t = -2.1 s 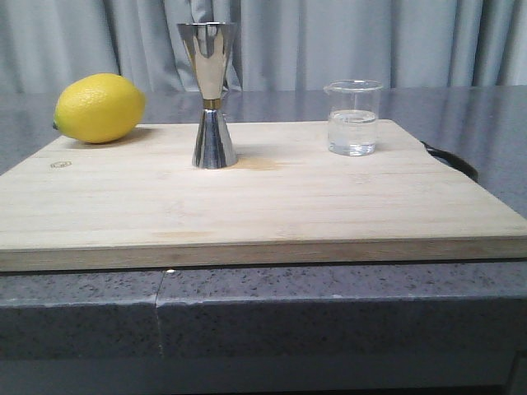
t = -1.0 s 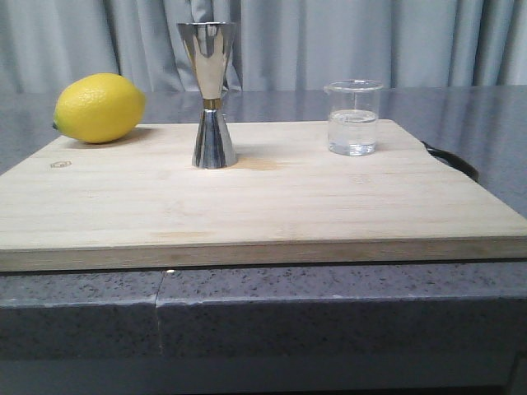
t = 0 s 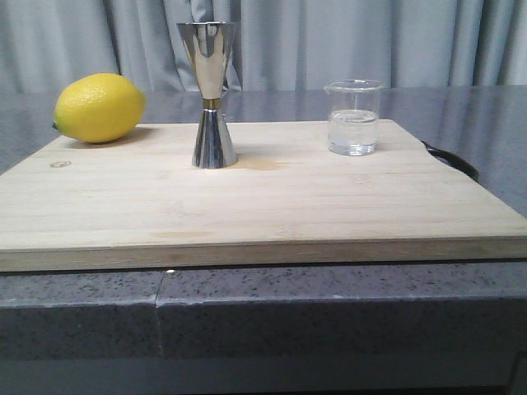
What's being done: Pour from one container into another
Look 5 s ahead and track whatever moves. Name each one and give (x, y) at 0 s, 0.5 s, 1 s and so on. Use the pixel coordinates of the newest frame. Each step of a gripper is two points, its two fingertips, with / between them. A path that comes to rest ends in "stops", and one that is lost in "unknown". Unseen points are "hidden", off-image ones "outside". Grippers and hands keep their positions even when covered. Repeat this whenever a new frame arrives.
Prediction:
steel double-cone jigger: (211, 95) (211, 95) (211, 95) (211, 95) (211, 95) (211, 95) (211, 95) (211, 95) (211, 95) (211, 87) (212, 66)
robot's left gripper: outside outside outside outside outside outside (47, 14)/(70, 6) (138, 77)/(144, 73) (201, 94)/(211, 96) (239, 86)/(250, 89) (243, 80)/(248, 82)

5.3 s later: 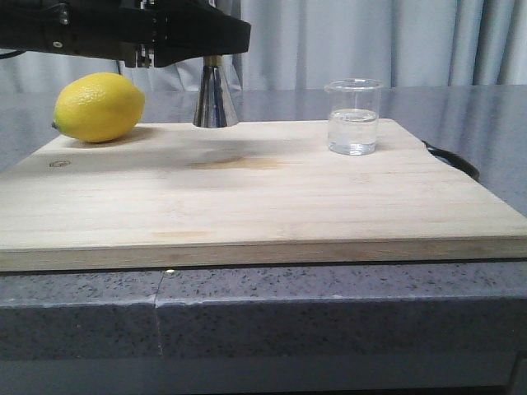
small clear glass beaker: (353, 118) (353, 118) (353, 118) (353, 118) (353, 118) (353, 118) (355, 113) (362, 92) hidden hidden hidden
robot's right gripper: outside outside outside (363, 61)/(431, 64) (328, 117)/(389, 106) (319, 117)/(376, 108) (320, 125)/(363, 117) (327, 123)/(361, 117) (346, 16)/(383, 10) outside outside

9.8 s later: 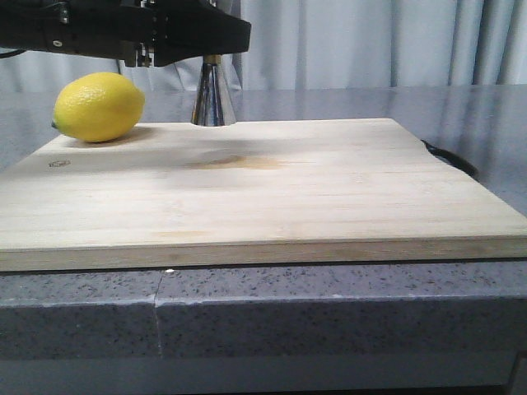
steel double-cone jigger: (212, 53) (212, 53) (212, 53) (212, 53) (212, 53) (212, 53) (212, 53) (212, 53) (214, 66) (214, 81) (214, 93)
small clear glass beaker: hidden hidden (390, 72) (374, 110) stops
robot's left gripper: (244, 39)/(250, 38) (244, 39)/(250, 38) (244, 39)/(250, 38) (244, 39)/(250, 38) (244, 39)/(250, 38) (244, 39)/(250, 38) (244, 39)/(250, 38) (244, 39)/(250, 38) (245, 42)/(250, 42) (249, 69)/(255, 69) (247, 84)/(253, 85)
robot's right gripper: outside (411, 4)/(449, 3) (361, 75)/(400, 72) (344, 118)/(380, 113) (332, 122)/(386, 115) (336, 55)/(400, 55) (394, 21)/(460, 24) (442, 3)/(505, 1) (442, 1)/outside outside outside

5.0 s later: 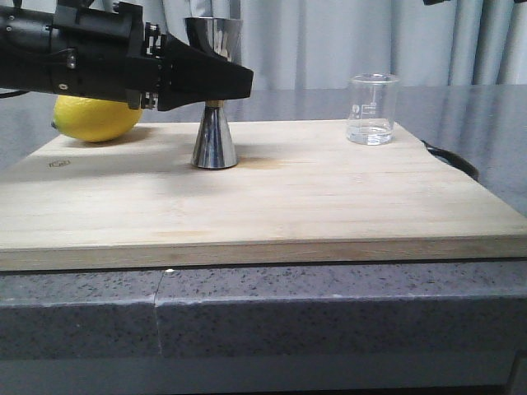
robot's left gripper: (247, 84)/(253, 85) (247, 83)/(253, 85) (247, 83)/(253, 85) (245, 83)/(255, 85) (216, 70)/(227, 82) outside outside stops
robot's right gripper: outside outside outside outside outside (450, 7)/(512, 5) outside outside stops

